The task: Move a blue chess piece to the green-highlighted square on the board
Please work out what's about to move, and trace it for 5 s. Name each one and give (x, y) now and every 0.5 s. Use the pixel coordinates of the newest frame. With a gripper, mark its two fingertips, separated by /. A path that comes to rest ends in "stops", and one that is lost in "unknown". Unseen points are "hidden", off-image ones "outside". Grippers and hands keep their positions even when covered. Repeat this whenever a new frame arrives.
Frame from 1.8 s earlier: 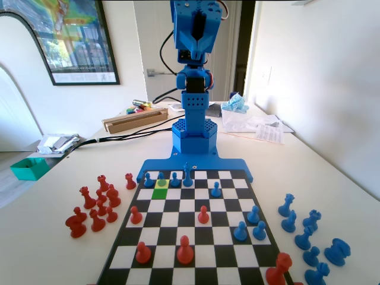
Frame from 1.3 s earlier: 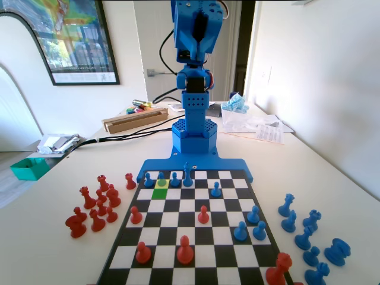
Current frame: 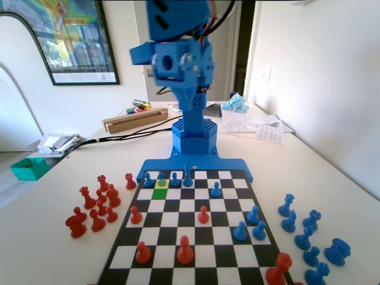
gripper: (183, 129)/(183, 129) (155, 138)/(156, 138) (157, 158)/(159, 157) (161, 165)/(166, 162) (161, 170)/(167, 166) (158, 177)/(164, 172) (151, 186)/(158, 181) (154, 187)/(161, 183) (158, 189)/(164, 184) (160, 192)/(166, 187) (161, 192)/(163, 191)

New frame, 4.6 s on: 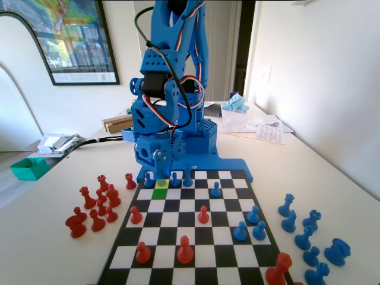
blue pawn: (162, 179) (163, 179) (161, 176) (160, 177) (160, 183) (159, 189) stops
gripper: (160, 191)/(166, 187) (161, 192)/(162, 191) (160, 190)/(162, 189) (156, 190)/(157, 189) (159, 202)/(160, 201) (157, 202)/(159, 201) (157, 198)/(165, 192) (159, 175)/(161, 175) (154, 129)/(155, 130) (179, 90)/(179, 90) (192, 76)/(192, 76)

